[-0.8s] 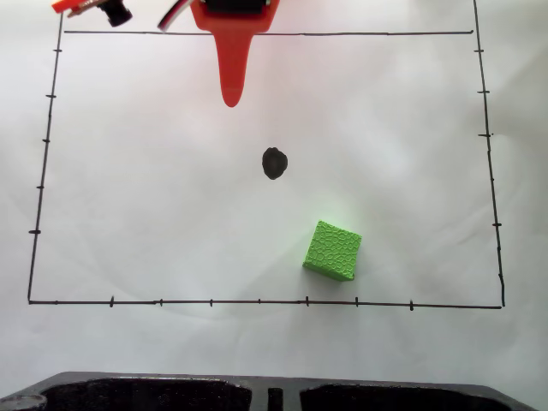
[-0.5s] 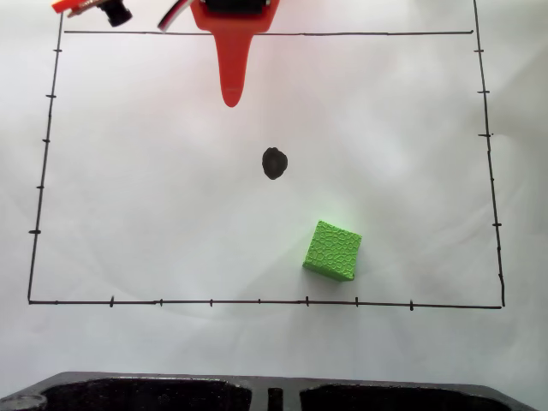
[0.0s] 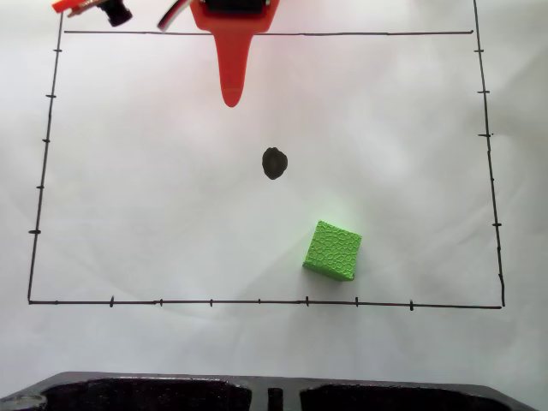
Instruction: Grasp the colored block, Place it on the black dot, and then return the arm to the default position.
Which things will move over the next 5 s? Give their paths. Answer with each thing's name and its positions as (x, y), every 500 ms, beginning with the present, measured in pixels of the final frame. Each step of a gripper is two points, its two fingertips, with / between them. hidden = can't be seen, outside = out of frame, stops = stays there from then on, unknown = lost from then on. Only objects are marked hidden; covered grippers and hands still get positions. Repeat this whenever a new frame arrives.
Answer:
gripper: (232, 121)/(232, 121) (234, 119)/(234, 119) (230, 111)/(230, 111) (250, 137)/(249, 137) (298, 172)/(298, 172) (328, 195)/(326, 198) (346, 222)/(308, 269) (343, 220)/(298, 281) (351, 227)/(312, 289) (344, 227)/(317, 271) (341, 237)/(325, 264)

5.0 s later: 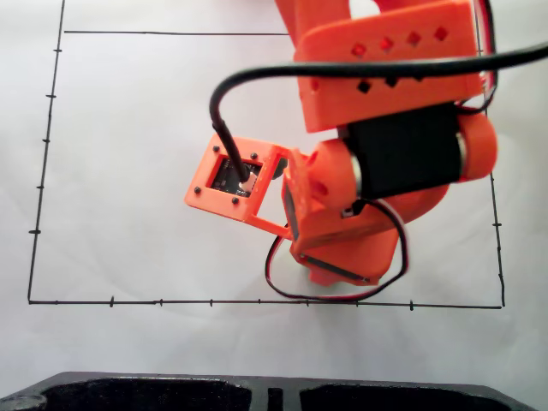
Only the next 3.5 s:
green textured block: hidden hidden (289, 164) (278, 161) (270, 157) stops
gripper: (341, 237)/(325, 264) (339, 216)/(330, 243) (291, 145)/(286, 173) (269, 132)/(266, 159) (268, 136)/(265, 164) (273, 116)/(271, 173) (271, 72)/(282, 192) (242, 24)/(260, 104)

